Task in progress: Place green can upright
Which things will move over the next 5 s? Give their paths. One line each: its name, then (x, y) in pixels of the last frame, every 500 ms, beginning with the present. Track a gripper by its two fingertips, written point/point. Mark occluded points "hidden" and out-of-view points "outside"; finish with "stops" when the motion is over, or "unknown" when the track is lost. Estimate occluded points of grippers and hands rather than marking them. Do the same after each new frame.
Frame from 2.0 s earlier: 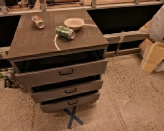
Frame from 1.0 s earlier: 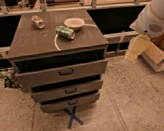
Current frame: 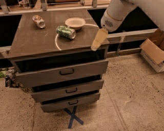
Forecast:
robot gripper: (93, 50)/(101, 25) (84, 45)/(91, 23) (82, 43)/(87, 23) (77, 40)/(82, 22) (73, 39)/(78, 21) (66, 40)/(71, 22) (61, 39)/(66, 21) (58, 39)/(64, 21) (58, 40)/(64, 23) (59, 41)/(64, 24) (60, 41)/(64, 27)

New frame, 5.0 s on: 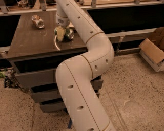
green can: (64, 33) (64, 31) (65, 23) (66, 21) (67, 22) (68, 27) (68, 29) (68, 30) (68, 29) (69, 30) (69, 30)
robot gripper: (60, 41)/(64, 27) (61, 37)/(64, 27) (62, 29)/(65, 20) (62, 26)/(65, 18) (62, 27)/(65, 18) (63, 31)/(65, 22) (63, 33)/(65, 24) (63, 33)/(65, 24) (63, 32)/(65, 24) (63, 32)/(65, 24) (64, 33)/(66, 24)

